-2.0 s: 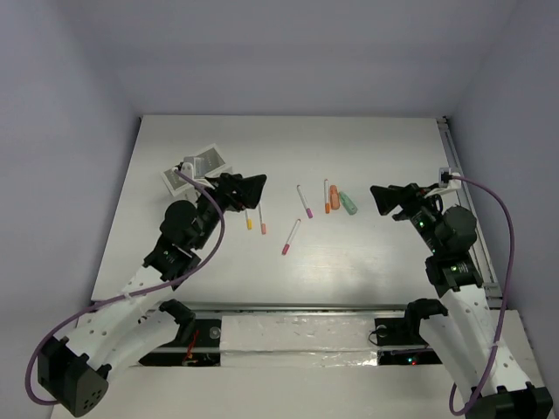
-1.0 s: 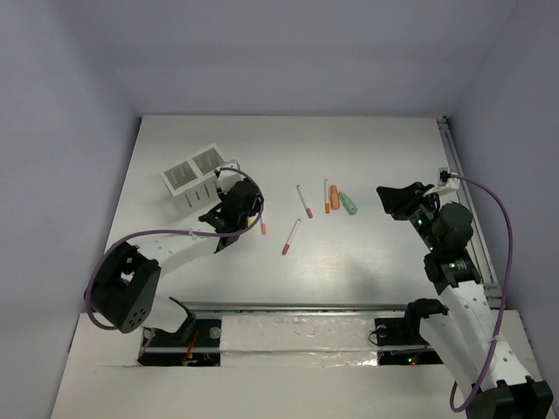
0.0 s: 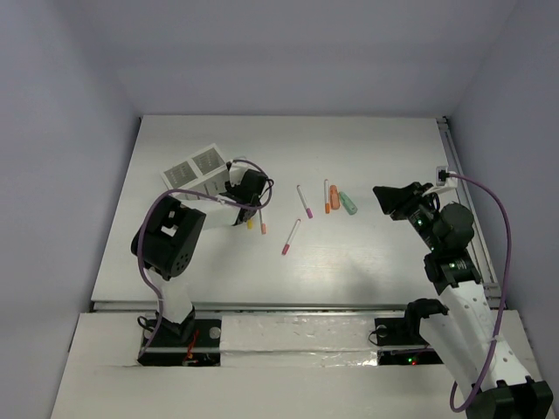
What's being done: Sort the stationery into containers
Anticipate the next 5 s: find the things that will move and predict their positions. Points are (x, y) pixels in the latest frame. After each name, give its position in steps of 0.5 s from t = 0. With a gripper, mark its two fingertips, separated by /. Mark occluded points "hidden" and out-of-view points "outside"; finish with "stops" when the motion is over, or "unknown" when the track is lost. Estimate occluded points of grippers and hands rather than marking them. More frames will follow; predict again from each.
yellow-capped white marker: (247, 212) (247, 216) (235, 196) hidden hidden hidden hidden hidden hidden (174, 181) (174, 181)
robot's left gripper: (241, 202)/(248, 200) (245, 202)/(247, 201) (231, 184)/(233, 183) (159, 139)/(161, 137) (152, 153)/(154, 152) (152, 152)/(154, 151) (168, 153)/(170, 152) (166, 153)/(167, 152) (162, 156)/(169, 153) (194, 140)/(195, 139) (255, 188)/(259, 187)

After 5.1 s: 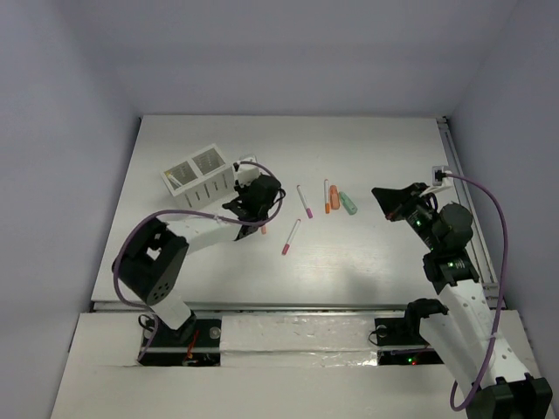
peach-capped white marker: (261, 216) (261, 216) (263, 216) (245, 195) hidden hidden hidden hidden hidden (176, 182) (176, 182)
robot's left gripper: (255, 194)/(260, 192) (255, 205)/(263, 203) (261, 201)/(262, 200) (250, 191)/(251, 191) (161, 135)/(162, 134) (148, 147)/(149, 146) (149, 148)/(151, 147) (157, 151)/(160, 149) (173, 145)/(177, 143) (288, 179)/(289, 179) (296, 225)/(303, 227)

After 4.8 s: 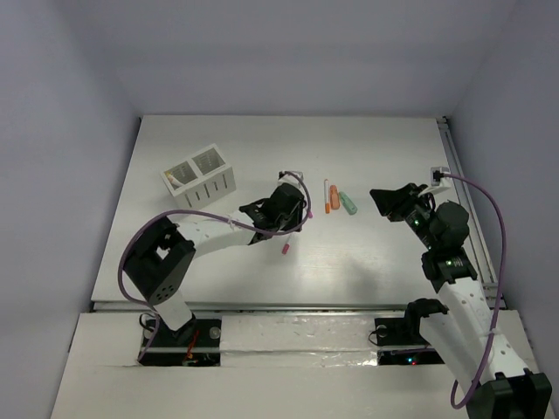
pink-capped white marker: (291, 237) (291, 237) (289, 237) (228, 176) hidden hidden hidden (177, 177) stops
robot's left gripper: (292, 220)/(299, 221) (291, 228)/(298, 230) (293, 223)/(294, 224) (223, 152)/(224, 152) (150, 137)/(152, 135) (153, 144)/(154, 144) (167, 149)/(169, 148) (176, 145)/(190, 138) (279, 155)/(283, 154) (292, 187)/(307, 182) (296, 192)/(303, 190)

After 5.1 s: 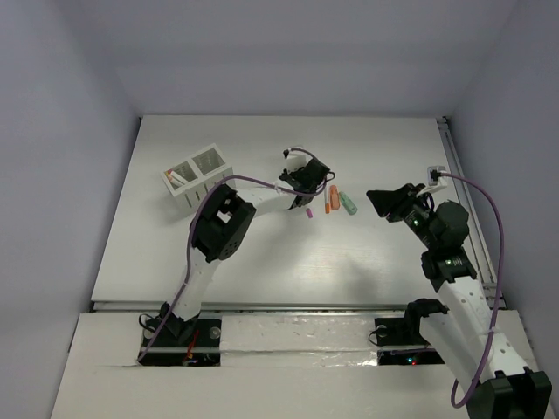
purple-capped white marker: (304, 202) (301, 202) (298, 202) hidden hidden hidden (178, 177) stops
robot's left gripper: (297, 190)/(301, 189) (293, 190)/(297, 190) (288, 191)/(290, 191) (180, 132)/(181, 131) (151, 148)/(153, 147) (156, 149)/(157, 148) (162, 153)/(165, 152) (172, 148)/(177, 145) (298, 151)/(298, 151) (319, 198)/(324, 198) (323, 188)/(328, 188)

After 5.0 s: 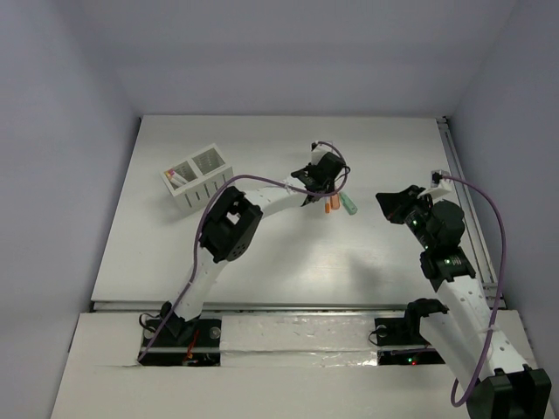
orange-capped white marker: (327, 196) (325, 196) (321, 196) (308, 189) (272, 165) hidden hidden hidden hidden hidden (181, 174)
robot's left gripper: (323, 188)/(327, 188) (322, 185)/(326, 185) (317, 186)/(321, 186) (312, 182)/(314, 182) (243, 130)/(244, 129) (156, 143)/(158, 142) (156, 150)/(157, 150) (169, 154)/(171, 153) (172, 152)/(187, 145) (185, 143)/(185, 143) (187, 206)/(191, 206)
robot's right gripper: (377, 193)/(378, 193) (376, 193)/(377, 194) (375, 194)/(376, 194) (375, 194)/(376, 194) (376, 194)/(377, 194) (375, 193)/(375, 193) (374, 193)/(375, 193) (374, 192)/(375, 192) (373, 192)/(373, 192) (346, 199)/(347, 199) (336, 196)/(349, 197)

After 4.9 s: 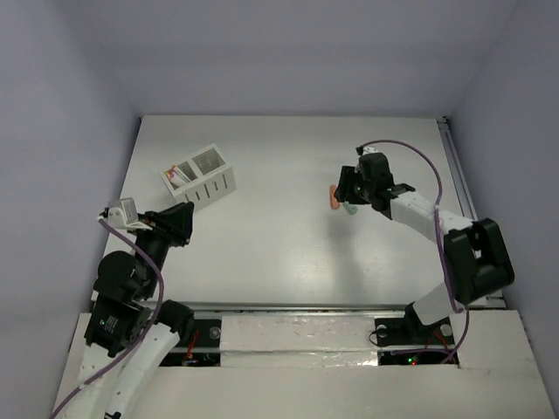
orange correction tape: (334, 197) (334, 197) (319, 197) (284, 188) (249, 172) (214, 155) hidden hidden hidden hidden hidden
robot's left gripper: (187, 201)/(191, 201) (180, 215)/(186, 215) stops
robot's right gripper: (335, 195)/(348, 196) (331, 199)/(343, 199) (325, 197)/(331, 196) (263, 163)/(268, 163) (197, 142)/(202, 142) (204, 155)/(209, 154) (203, 156)/(219, 155) (312, 151)/(312, 151) (352, 200)/(373, 200) (346, 205)/(363, 204) (341, 205)/(347, 204)

